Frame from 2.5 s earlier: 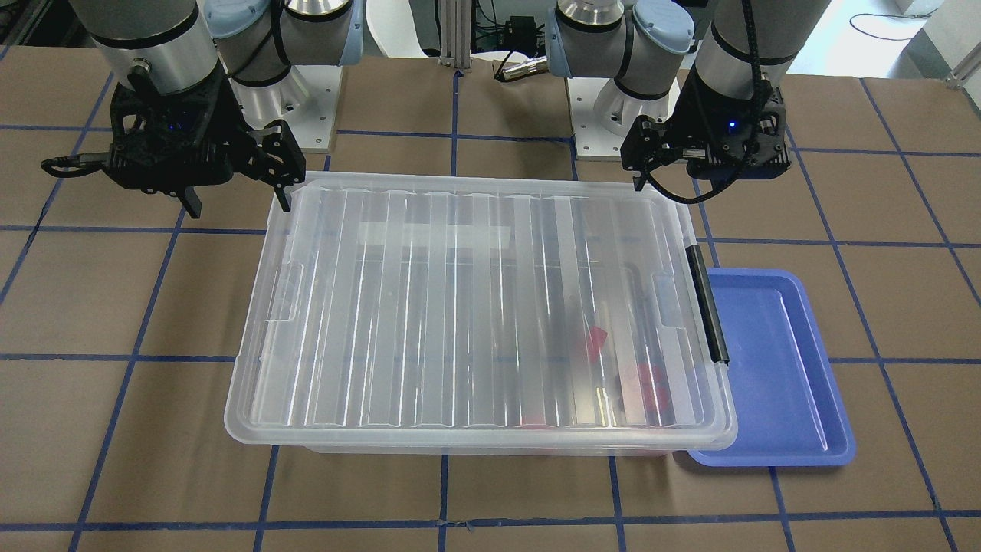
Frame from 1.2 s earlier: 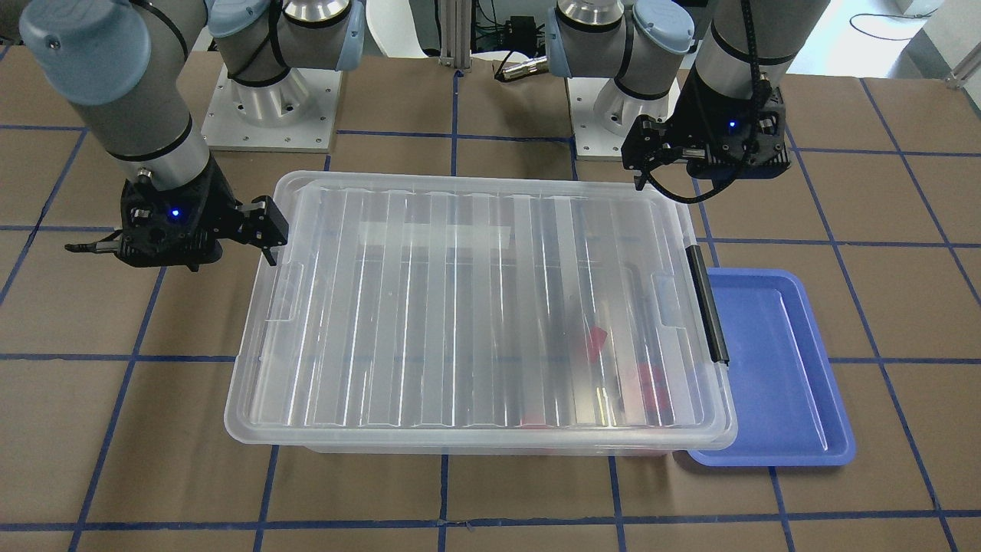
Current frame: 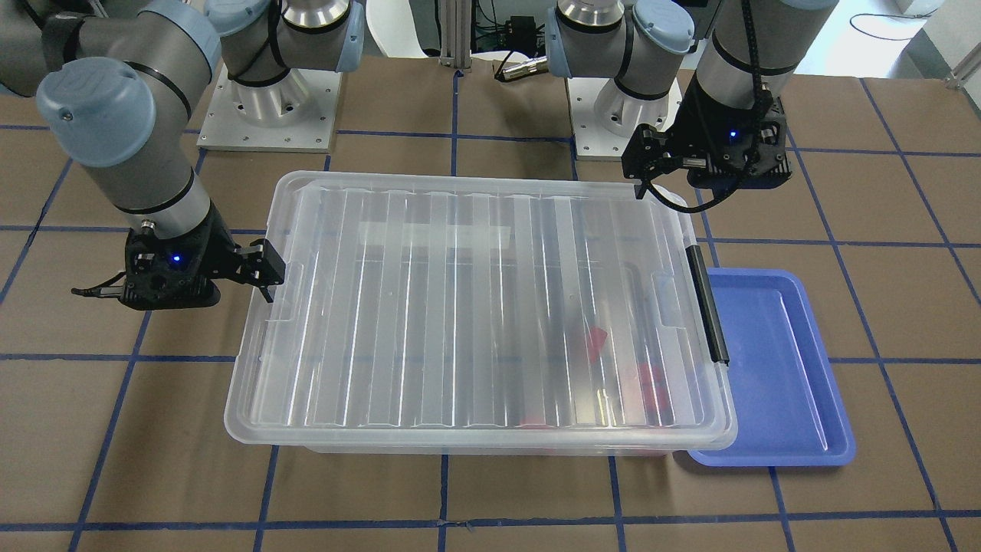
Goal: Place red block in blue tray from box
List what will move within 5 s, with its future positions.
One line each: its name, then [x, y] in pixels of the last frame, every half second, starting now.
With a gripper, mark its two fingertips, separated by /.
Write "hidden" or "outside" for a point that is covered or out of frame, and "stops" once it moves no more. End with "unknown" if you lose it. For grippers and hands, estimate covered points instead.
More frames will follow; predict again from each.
clear plastic box lid: [480, 308] [443, 307] [405, 305] [371, 303] [348, 302] [325, 300] [306, 299] stops
robot's left gripper: [707, 202]/[638, 202] [711, 202]/[640, 202] [708, 206]/[638, 202] [704, 221]/[634, 214] [692, 255]/[626, 245] [674, 284]/[613, 272] [654, 296]/[609, 286] [642, 313]/[603, 302] [629, 329]/[592, 316] [615, 342]/[580, 329] [610, 350]/[576, 335]
robot's right gripper: [266, 298]/[197, 301] [242, 301]/[172, 305] [195, 300]/[125, 302] [158, 295]/[85, 297] [124, 290]/[49, 290] [103, 286]/[28, 286] [93, 284]/[19, 284] [91, 282]/[15, 282] [85, 260]/[6, 258] [62, 171]/outside [53, 140]/outside

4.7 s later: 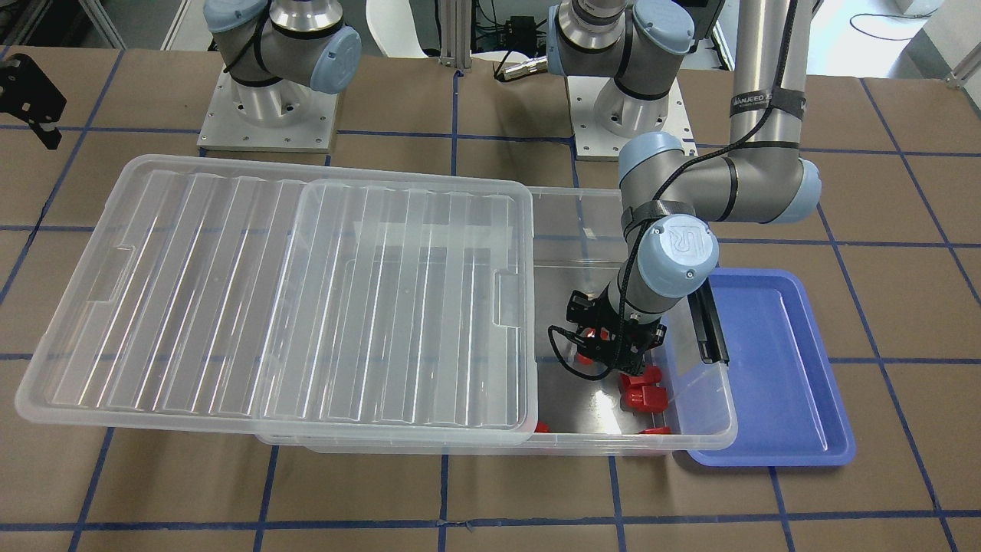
red block: [592, 343] [596, 346] [600, 348] [604, 348] [643, 313] [689, 317] [737, 328] [784, 339] [779, 354] [765, 369] [756, 372]
robot's left gripper: [612, 344]/[577, 330] [609, 352]/[576, 338] [602, 352]/[583, 344] [613, 349]/[593, 340] [641, 319]/[618, 310] [764, 303]/[739, 301] [825, 318]/[804, 319] [790, 344]/[772, 345] [774, 362]/[756, 363] [766, 369]/[748, 370] [761, 371]/[743, 371]
robot's right gripper: [53, 146]/outside [68, 146]/outside [178, 173]/[94, 165] [235, 201]/[153, 195] [240, 202]/[158, 198] [239, 203]/[155, 199] [223, 204]/[138, 202] [80, 200]/outside [27, 222]/outside [53, 260]/outside [70, 264]/[1, 263]

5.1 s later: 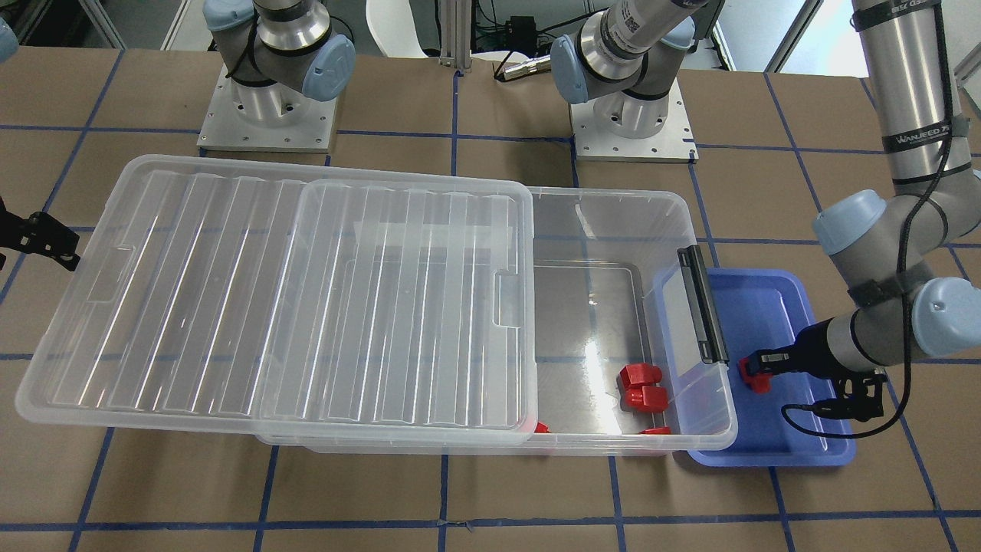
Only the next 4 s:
clear plastic box lid: [305, 299] [338, 301] [372, 303] [411, 305] [451, 308] [459, 308] stops
robot's left gripper: [761, 371]/[742, 372] [785, 370]/[740, 372] [821, 347]/[767, 348] [853, 273]/[789, 272] [767, 232]/[698, 222] [700, 206]/[633, 198] [705, 198]/[637, 193] stops
robot's right gripper: [73, 264]/[4, 263] [100, 270]/[31, 269] [139, 278]/[71, 276] [196, 286]/[129, 282] [230, 288]/[163, 285] [232, 292]/[164, 289] [208, 284]/[132, 282] [188, 209]/[104, 205] [246, 192]/[163, 191]

